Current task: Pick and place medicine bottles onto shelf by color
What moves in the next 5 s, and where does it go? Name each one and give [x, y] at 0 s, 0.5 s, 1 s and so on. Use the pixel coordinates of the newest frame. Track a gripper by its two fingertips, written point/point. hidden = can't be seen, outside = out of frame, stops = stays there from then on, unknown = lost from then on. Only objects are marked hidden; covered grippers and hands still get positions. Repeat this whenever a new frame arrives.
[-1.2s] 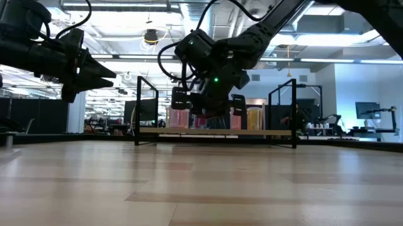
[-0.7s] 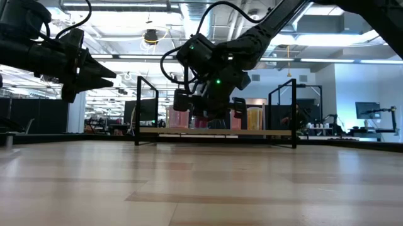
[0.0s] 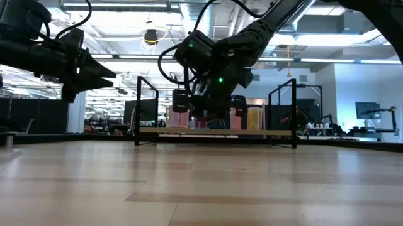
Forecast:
robot's right gripper: [196, 124]/[204, 124] [196, 126]/[208, 127] [194, 123]/[210, 123] [193, 117]/[212, 118] [192, 112]/[212, 112] [218, 96]/[242, 101] [240, 61]/[263, 70] [281, 21]/[296, 30] outside/[298, 12] [311, 29]/[311, 44] [313, 50]/[314, 63]

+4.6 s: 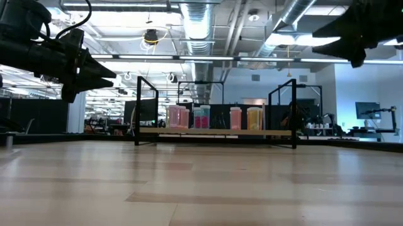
robot's left gripper: [114, 85]/[116, 78] [114, 85]/[116, 78] [114, 85]/[116, 78] [114, 85]/[116, 78] [114, 85]/[116, 78] [114, 84]/[116, 79] [104, 82]/[109, 84] stops
robot's right gripper: [312, 34]/[312, 49] [313, 52]/[314, 65] [311, 60]/[312, 73] stops

